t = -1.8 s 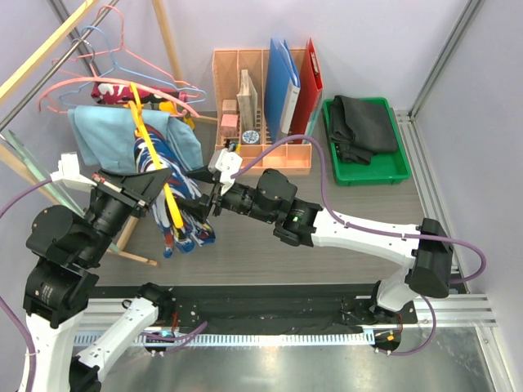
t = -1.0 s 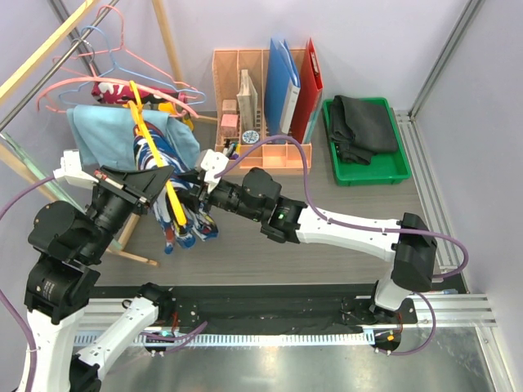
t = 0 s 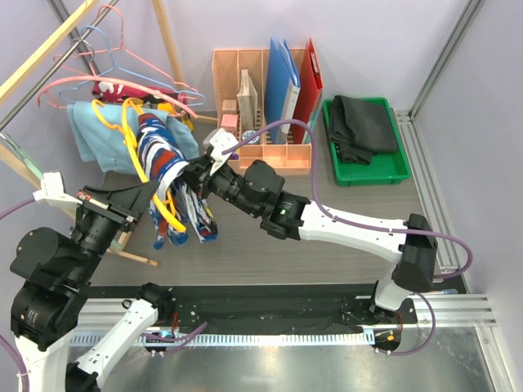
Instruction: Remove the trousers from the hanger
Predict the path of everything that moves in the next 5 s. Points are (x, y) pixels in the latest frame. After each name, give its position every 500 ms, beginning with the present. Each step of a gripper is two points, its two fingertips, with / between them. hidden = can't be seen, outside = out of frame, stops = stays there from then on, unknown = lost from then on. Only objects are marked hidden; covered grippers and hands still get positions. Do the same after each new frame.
blue, white and red patterned trousers: (173, 180) (177, 181) (190, 179) (194, 159) (188, 136) (189, 146) (199, 149) (258, 159) (313, 189) (333, 200) (374, 179)
yellow plastic hanger: (144, 162) (142, 161) (144, 157) (145, 144) (150, 131) (165, 139) (178, 148) (178, 160) (175, 150) (177, 149) (183, 153)
thick pink plastic hanger: (116, 90) (115, 91) (123, 90) (119, 90) (106, 93) (107, 97) (109, 95) (113, 95) stops
light blue trousers: (131, 139) (127, 137) (135, 136) (134, 137) (122, 136) (117, 131) (121, 134) (129, 136) stops
robot's left gripper: (157, 179)/(157, 179) (148, 185)/(148, 185) (145, 192)/(145, 192) (142, 195)/(142, 195) (140, 198)/(140, 198) (153, 192)/(153, 192) (157, 198)/(157, 198) (157, 200)/(157, 200) (147, 196)/(147, 196) stops
robot's right gripper: (174, 163)/(176, 162) (183, 152)/(184, 150) (205, 140)/(207, 139) (223, 141)/(224, 140) (184, 94)/(186, 92) (174, 117)/(175, 114) (148, 109)/(149, 106) (235, 88)/(236, 85) (341, 141)/(343, 141) (337, 171)/(339, 171) (396, 144)/(398, 145)

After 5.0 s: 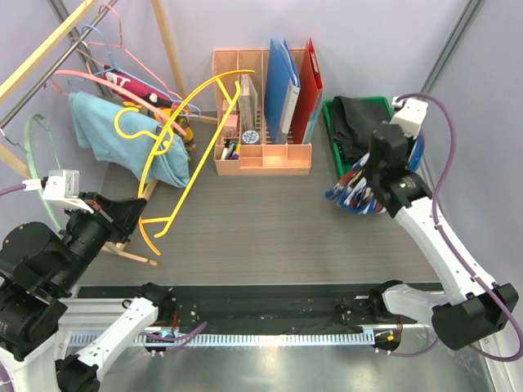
blue, white and red patterned trousers: (379, 176) (416, 152) (388, 137) (373, 128) (370, 126) stops
yellow plastic hanger: (183, 154) (191, 157) (198, 155) (200, 148) (200, 148) (199, 149) (198, 150) (189, 149) (185, 148) (182, 146) (180, 142)
robot's left gripper: (145, 197)/(145, 197) (152, 199)/(152, 199) (158, 194)/(159, 194) (162, 185)/(162, 185) (160, 185)/(160, 185) (159, 188)/(160, 188) (159, 189)/(159, 189) (151, 190)/(151, 190) (148, 190)/(148, 190) (145, 185)/(145, 185) (145, 185)/(145, 185)
robot's right gripper: (405, 138)/(407, 138) (432, 112)/(435, 113) (399, 100)/(401, 101) (365, 92)/(366, 92) (353, 97)/(377, 101) (389, 102)/(421, 117) (298, 165)/(322, 166) (216, 208)/(229, 196) (195, 192)/(204, 184) (178, 182)/(182, 178) (168, 192)/(172, 187)

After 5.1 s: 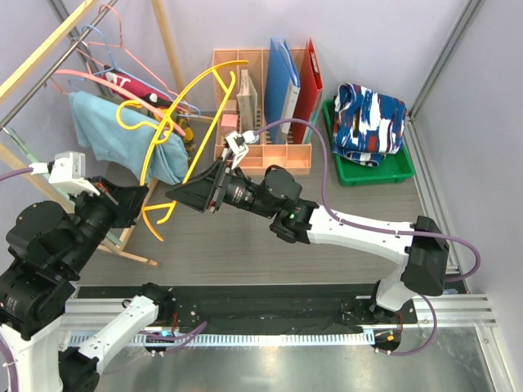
yellow plastic hanger: (179, 141) (181, 138) (242, 154) (315, 217) (260, 224) (249, 218) (227, 200) (208, 184) (201, 184) (194, 183) (195, 185)
robot's left gripper: (147, 185)/(147, 185) (149, 190)/(161, 189) (160, 186)/(169, 201) (215, 137)/(214, 147) (259, 158)/(259, 158) (236, 172)/(237, 172) (196, 174)/(197, 173) (170, 168)/(170, 166) (163, 168)/(164, 167) (158, 170)/(158, 168) (155, 171)/(155, 170)
robot's right gripper: (167, 192)/(171, 188) (167, 186)/(167, 186) (246, 201)/(245, 202) (323, 281)/(321, 280) (288, 277)/(287, 276) (276, 267)/(275, 263) (284, 212)/(309, 198) (284, 194)/(305, 162) (270, 229)/(276, 204) (261, 215)/(266, 200) (263, 198)/(267, 189)

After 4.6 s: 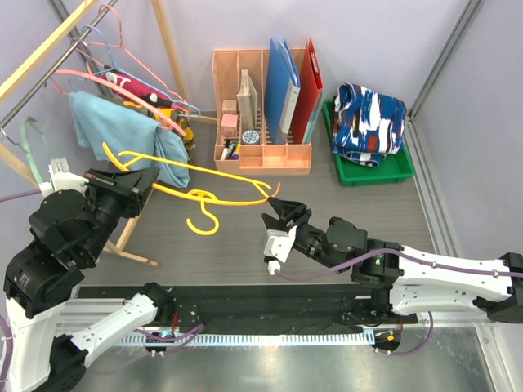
yellow plastic hanger: (193, 183) (195, 186) (198, 189) (205, 190) (206, 186) (208, 181) (199, 179) (181, 178) (160, 167) (137, 148) (114, 128)
robot's left gripper: (157, 169)/(157, 168) (156, 172)/(156, 170) (155, 173)/(156, 168) (165, 173)/(175, 158) (178, 184)/(189, 190) (207, 191)/(218, 194) (213, 180)/(223, 176) (213, 176)/(216, 173) (201, 170)/(201, 169) (167, 140)/(167, 140) (155, 120)/(155, 119)
robot's right gripper: (262, 213)/(268, 198) (263, 196)/(265, 189) (259, 197)/(260, 193) (280, 214)/(282, 209) (285, 246)/(288, 242) (257, 215)/(260, 213) (237, 216)/(240, 214) (219, 223)/(222, 220) (206, 221)/(209, 217) (181, 192)/(184, 188) (173, 170)/(177, 166)

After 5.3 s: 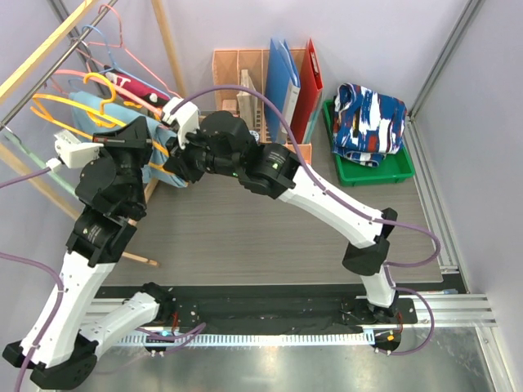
yellow plastic hanger: (106, 126) (100, 121) (104, 117) (89, 113) (81, 114) (72, 114) (77, 126) (93, 115) stops
robot's left gripper: (142, 119)/(142, 118) (137, 114)/(138, 113) (134, 106)/(134, 105) (121, 101)/(121, 100) (112, 100)/(112, 99) (96, 99)/(96, 98) (96, 114)/(96, 109) (99, 125)/(96, 104) (141, 119)/(139, 102) (143, 61)/(147, 51) (150, 73)/(164, 59)
robot's right gripper: (166, 165)/(169, 161) (162, 166)/(172, 154) (202, 160)/(227, 136) (228, 168)/(254, 145) (246, 167)/(273, 145) (245, 171)/(272, 149) (243, 174)/(270, 152) (238, 187)/(263, 167) (261, 205)/(289, 189) (224, 127)/(244, 115) (181, 111)/(192, 96)

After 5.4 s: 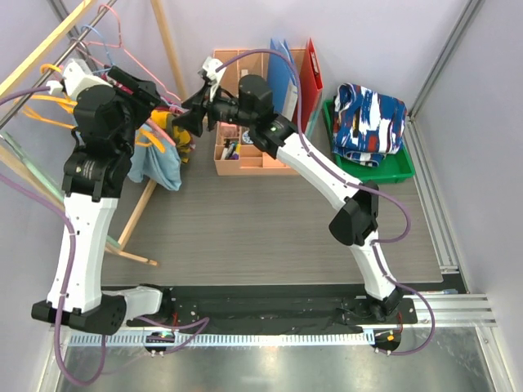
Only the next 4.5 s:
yellow plastic hanger: (90, 116) (83, 117) (80, 117) (80, 112) (77, 107) (71, 102) (67, 102) (75, 114) (80, 116) (87, 119)
thick pink plastic hanger: (113, 99) (113, 99) (116, 97) (112, 95) (103, 92) (93, 89) (91, 89) (108, 105) (124, 123) (135, 146)
light blue trousers: (127, 140) (127, 140) (130, 139) (123, 137) (111, 135) (102, 133) (97, 132) (115, 145) (137, 161) (156, 184)
robot's left gripper: (134, 102)/(150, 83) (115, 114)/(132, 89) (125, 116)/(137, 91) (132, 94)/(134, 90) (130, 90)/(131, 89) (128, 89)/(128, 89) (127, 85)/(128, 85) (129, 95)/(129, 94) (144, 114)/(144, 114) (161, 128)/(161, 127)
robot's right gripper: (172, 123)/(180, 107) (184, 136)/(195, 119) (208, 142)/(220, 123) (226, 154)/(239, 135) (227, 158)/(240, 139) (228, 158)/(242, 138) (229, 159)/(243, 140) (231, 163)/(246, 145) (251, 170)/(267, 154) (260, 196)/(277, 179)

